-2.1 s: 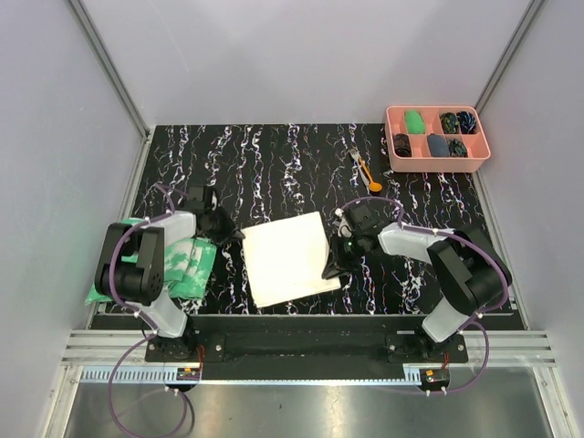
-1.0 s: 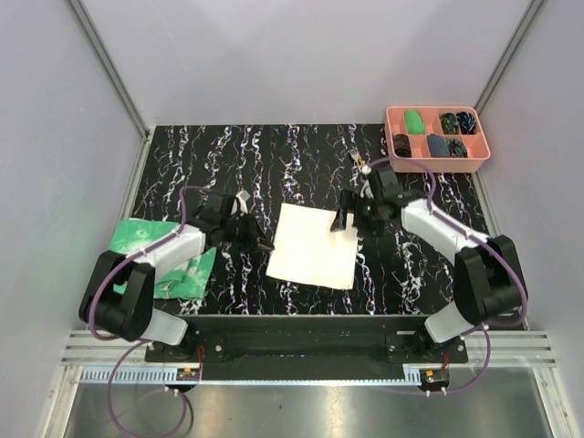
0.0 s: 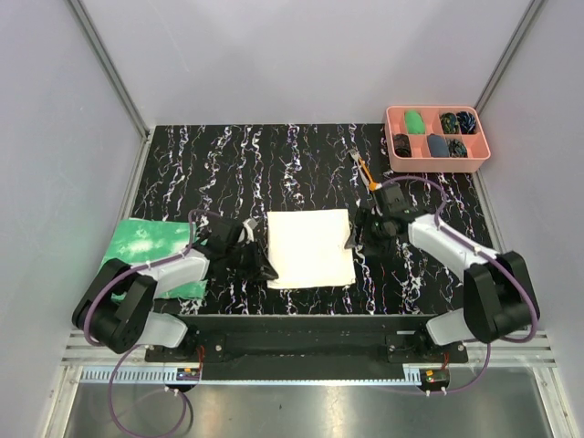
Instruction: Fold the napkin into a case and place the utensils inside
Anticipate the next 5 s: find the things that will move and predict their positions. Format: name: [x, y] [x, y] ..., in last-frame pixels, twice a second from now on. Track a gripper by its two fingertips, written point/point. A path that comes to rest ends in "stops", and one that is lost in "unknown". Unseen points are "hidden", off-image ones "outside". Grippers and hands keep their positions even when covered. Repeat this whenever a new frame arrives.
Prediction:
robot's left gripper: [275, 277]/[277, 276] [277, 283]/[279, 282] [276, 287]/[277, 286] [276, 287]/[277, 286] [274, 289]/[276, 288] [274, 289]/[276, 288] [270, 282]/[272, 281] [266, 284]/[267, 284] [267, 285]/[267, 285] [265, 285]/[267, 284] [258, 258]/[263, 256]
robot's right gripper: [345, 246]/[363, 252] [348, 269]/[356, 273] [349, 275]/[354, 278] [348, 274]/[353, 277] [341, 267]/[341, 267] [298, 229]/[298, 229] [286, 220]/[286, 220] [280, 217]/[280, 217] [275, 217]/[275, 217] [271, 217]/[273, 218] [271, 209]/[282, 215]

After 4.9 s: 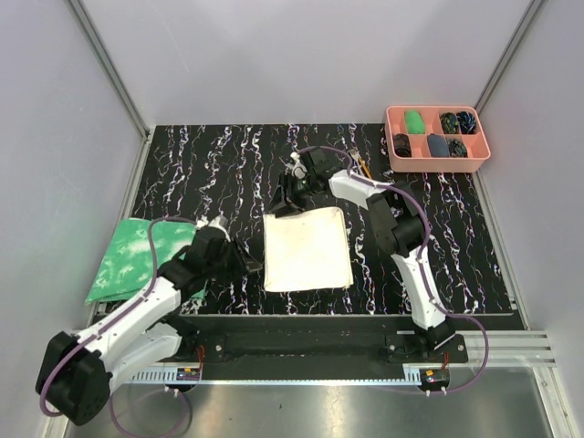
robot's left gripper: [255, 269]/[260, 266] [277, 258]/[277, 258] [271, 280]/[271, 280] [270, 284]/[270, 284] [267, 279]/[273, 277] [255, 224]/[271, 217] [258, 226]/[271, 222] [262, 228]/[269, 226] [270, 226]/[271, 226] [270, 231]/[270, 231] [264, 233]/[264, 233]
robot's right gripper: [267, 210]/[276, 216] [319, 199]/[322, 201] [316, 210]/[318, 211] [325, 214]/[327, 215] [331, 209]/[335, 211] [299, 230]/[318, 233] [313, 257]/[326, 259] [275, 256]/[286, 257] [255, 266]/[267, 265] [259, 276]/[271, 273] [263, 283]/[275, 279]

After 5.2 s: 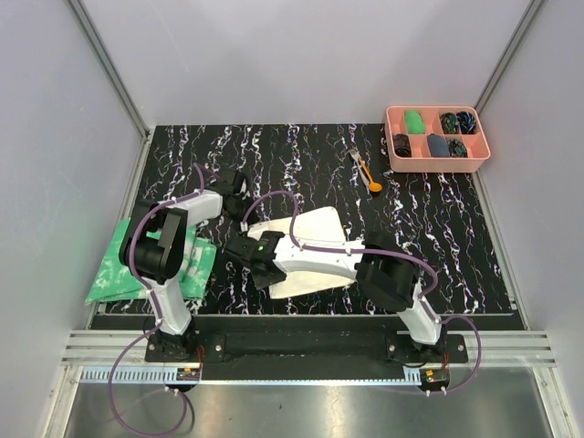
white cloth napkin: [303, 253] [302, 253] [301, 252] [293, 252] [250, 249] [226, 251] [263, 261] [273, 263] [272, 262] [274, 260] [281, 256]
robot's left gripper: [264, 233]/[264, 233] [264, 233]/[264, 233] [264, 233]/[264, 233] [260, 229]/[260, 229] [221, 202]/[221, 202] [245, 194]/[245, 194] [300, 225]/[300, 225] [302, 205]/[321, 200] [300, 266]/[316, 268] [304, 284]/[320, 287] [320, 288]/[320, 288]
robot's right gripper: [264, 284]/[274, 281] [266, 288]/[275, 285] [272, 287]/[273, 287] [269, 278]/[269, 278] [221, 270]/[221, 270] [246, 262]/[246, 262] [302, 284]/[302, 284] [318, 274]/[333, 281] [315, 228]/[328, 234] [311, 232]/[321, 236] [317, 233]/[318, 234]

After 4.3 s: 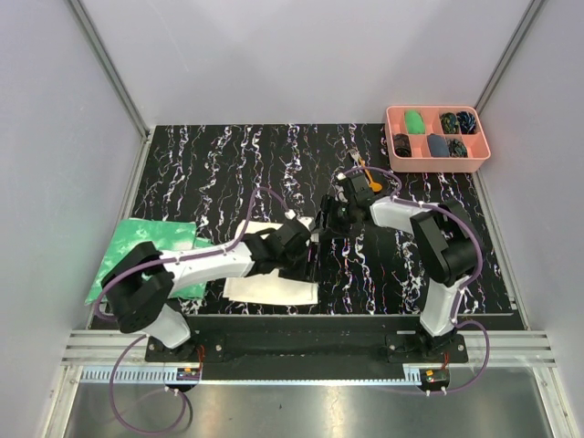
white cloth napkin: [272, 262] [278, 257] [285, 253] [287, 248] [287, 248] [291, 250] [301, 253] [306, 255] stops
robot's left gripper: [303, 277]/[320, 280] [316, 289]/[319, 290] [333, 287]/[339, 289] [288, 233]/[299, 231] [261, 233]/[272, 230] [255, 232]/[266, 228] [249, 229]/[259, 223] [236, 225]/[246, 218] [241, 232]/[250, 225] [261, 250]/[270, 244] [262, 250]/[272, 244]
robot's right gripper: [310, 232]/[323, 237] [315, 234]/[318, 235] [321, 221]/[322, 221] [331, 212]/[347, 214] [317, 263]/[329, 265] [328, 272]/[329, 272] [345, 269]/[355, 269] [308, 256]/[326, 254] [299, 268]/[303, 267] [348, 268]/[354, 268] [359, 268]/[359, 268]

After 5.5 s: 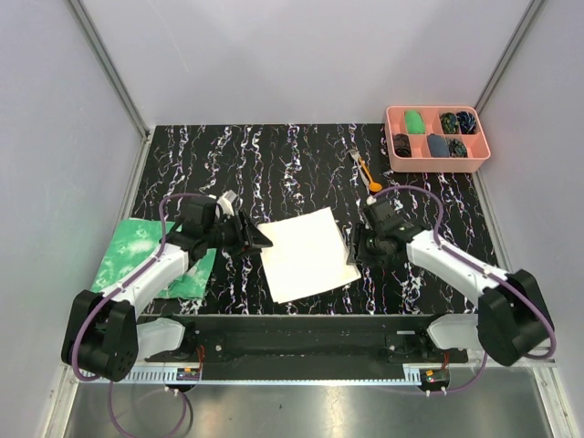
robot's left gripper: [263, 250]/[272, 244] [263, 250]/[272, 244] [263, 250]/[272, 244] [239, 241]/[252, 232] [224, 245]/[237, 235] [226, 246]/[239, 235] [224, 244]/[236, 234] [235, 242]/[248, 228] [253, 243]/[265, 228] [255, 241]/[266, 228] [260, 238]/[268, 229]
robot's right gripper: [347, 262]/[362, 265] [353, 271]/[359, 273] [355, 271]/[361, 273] [326, 251]/[353, 250] [272, 293]/[289, 284] [270, 296]/[284, 288] [278, 293]/[282, 291] [275, 289]/[275, 289] [279, 280]/[279, 280] [284, 270]/[284, 270] [285, 268]/[285, 268]

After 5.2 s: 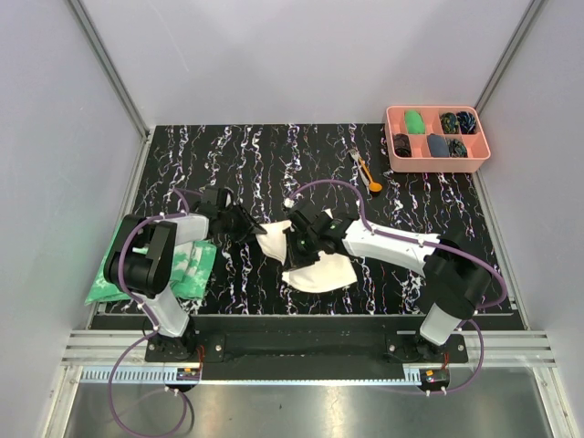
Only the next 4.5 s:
white cloth napkin: [308, 252] [306, 253] [292, 261] [299, 263] [304, 262] [307, 261] [311, 257] [311, 256] stops
robot's left gripper: [261, 236]/[265, 232] [262, 229]/[262, 229] [261, 222]/[261, 222] [270, 226]/[270, 226] [279, 227]/[279, 227] [287, 230]/[287, 230] [292, 223]/[295, 223] [294, 223]/[298, 223] [293, 223]/[305, 221] [279, 206]/[286, 205]
robot's right gripper: [285, 269]/[285, 269] [278, 279]/[278, 279] [262, 284]/[262, 284] [283, 287]/[283, 287] [295, 288]/[295, 288] [302, 291]/[302, 291] [309, 278]/[322, 280] [301, 254]/[317, 254] [310, 252]/[310, 252] [311, 252]/[311, 252]

